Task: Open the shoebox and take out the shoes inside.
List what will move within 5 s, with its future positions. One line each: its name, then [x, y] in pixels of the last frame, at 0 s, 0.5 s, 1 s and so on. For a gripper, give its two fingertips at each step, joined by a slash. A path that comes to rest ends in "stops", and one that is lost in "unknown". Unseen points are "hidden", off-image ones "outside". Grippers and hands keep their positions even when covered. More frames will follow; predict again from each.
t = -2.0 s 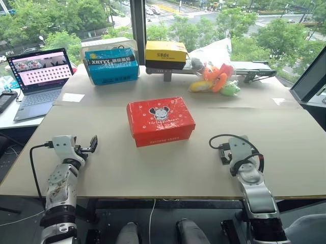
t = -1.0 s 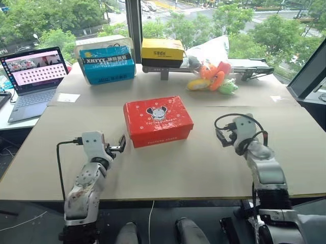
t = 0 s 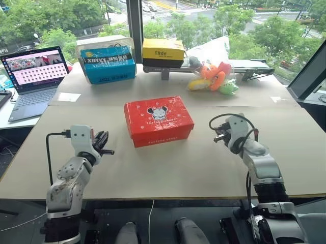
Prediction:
red shoebox: [159, 121] [156, 121] [152, 129] [151, 135] [152, 139] [152, 142] [152, 142] [153, 140] [155, 135] [154, 134] [152, 126]
left gripper: [107, 132]/[104, 131] [126, 130]/[123, 130] [124, 133]/[121, 132] [117, 138]/[115, 137] [110, 142]/[109, 141] [104, 148]/[103, 147] [91, 136]/[90, 135] [96, 150]/[95, 148] [103, 164]/[102, 163] [104, 166]/[103, 164] [104, 169]/[103, 167]
right gripper: [214, 129]/[216, 127] [193, 121]/[195, 119] [184, 134]/[186, 132] [190, 141]/[191, 139] [200, 146]/[201, 144] [203, 158]/[203, 156] [176, 169]/[177, 167] [170, 172]/[171, 170] [171, 155]/[172, 153] [172, 130]/[173, 128] [164, 90]/[165, 88]

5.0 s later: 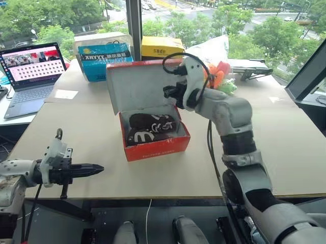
red shoebox: [152, 126] [153, 130] [153, 130] [153, 130] [153, 130] [151, 130] [153, 128] [158, 124] [159, 129] [155, 120] [158, 122]
brown shoe: [150, 138] [150, 138] [150, 138] [150, 138] [150, 138] [148, 137] [149, 131] [152, 118] [157, 126] [153, 113] [154, 117]
left gripper: [104, 169]/[103, 167] [107, 164]/[106, 163] [110, 152]/[109, 150] [112, 151]/[111, 149] [113, 151]/[112, 149] [114, 150]/[113, 148] [116, 149]/[115, 147] [117, 148]/[116, 146] [118, 149]/[117, 147] stops
right gripper: [164, 90]/[165, 88] [160, 92]/[161, 90] [145, 130]/[146, 127] [142, 141]/[142, 134] [142, 146]/[141, 133] [141, 143]/[141, 134] [142, 135]/[143, 129] [145, 121]/[146, 115] [151, 128]/[152, 121] [142, 118]/[146, 111] [150, 122]/[154, 115]

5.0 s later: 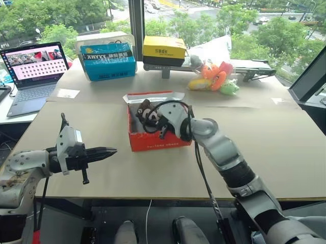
brown shoe: [154, 117] [162, 104] [168, 89] [188, 99] [211, 119] [220, 127] [222, 126] stops
brown shoe: hidden [164, 114] [163, 115] [163, 115] [163, 115] [163, 115] [164, 115] [166, 115] [163, 115] [160, 115] [184, 108]
right gripper: [150, 122]/[154, 115] [155, 106]/[160, 100] [166, 84]/[171, 79] [185, 98]/[190, 92] [201, 119]/[206, 115] [199, 117]/[209, 110] [180, 98]/[186, 86] [163, 125]/[165, 113] [160, 121]/[162, 112] [156, 118]/[159, 112] [184, 111]/[186, 105]

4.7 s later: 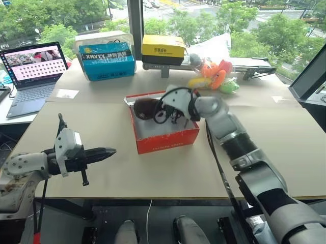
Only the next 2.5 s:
brown shoe: [157, 109] [202, 107] [248, 105] [245, 117] [248, 121] [251, 122]
left gripper: [116, 151]/[115, 150] [119, 153]/[118, 151] [121, 154]/[120, 152] [122, 155]/[121, 153] [123, 154]/[122, 152] [120, 141]/[118, 139]
right gripper: [154, 112]/[156, 106] [204, 110]/[205, 104] [253, 108]/[254, 103] [249, 118]/[250, 112] [247, 118]/[251, 111] [243, 109]/[256, 107]

